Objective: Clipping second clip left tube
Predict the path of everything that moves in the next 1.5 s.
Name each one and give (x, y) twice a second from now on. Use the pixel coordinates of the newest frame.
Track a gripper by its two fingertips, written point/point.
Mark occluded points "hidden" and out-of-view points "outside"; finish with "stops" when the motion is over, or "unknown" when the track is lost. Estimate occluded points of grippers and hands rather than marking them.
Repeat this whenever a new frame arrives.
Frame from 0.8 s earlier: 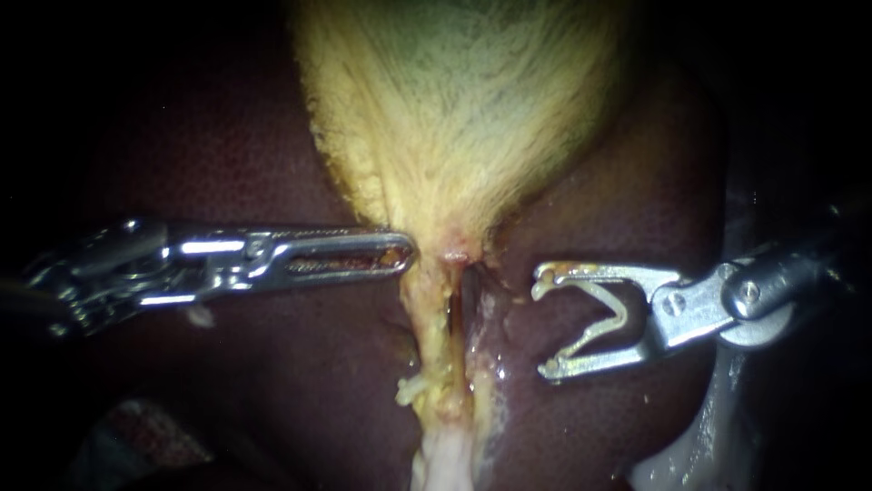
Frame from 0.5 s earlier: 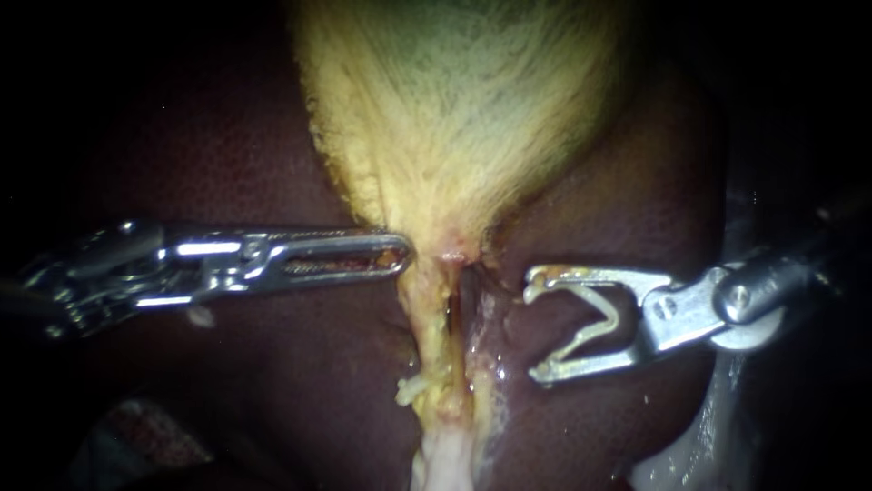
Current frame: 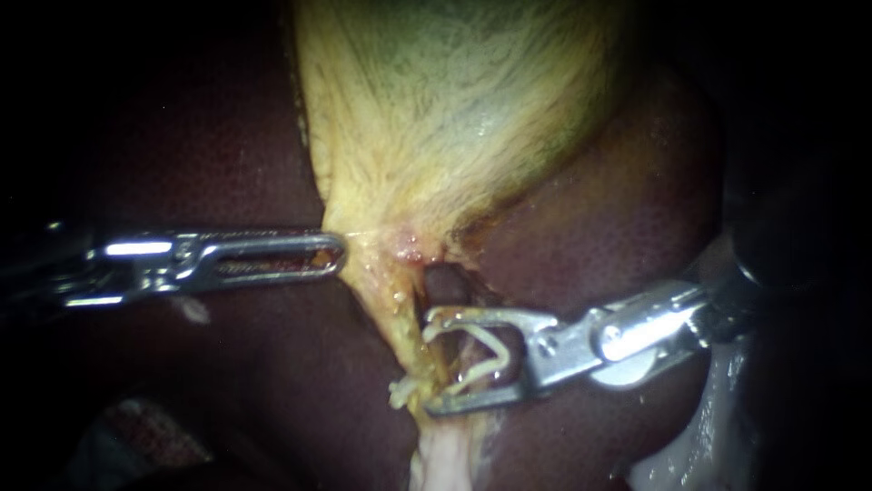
white surgical clip: (469, 357) (450, 355) (448, 349) (424, 371)
right gripper: (428, 318)/(429, 409) (410, 315)/(413, 400) (414, 311)/(414, 391) (413, 331)/(383, 409)

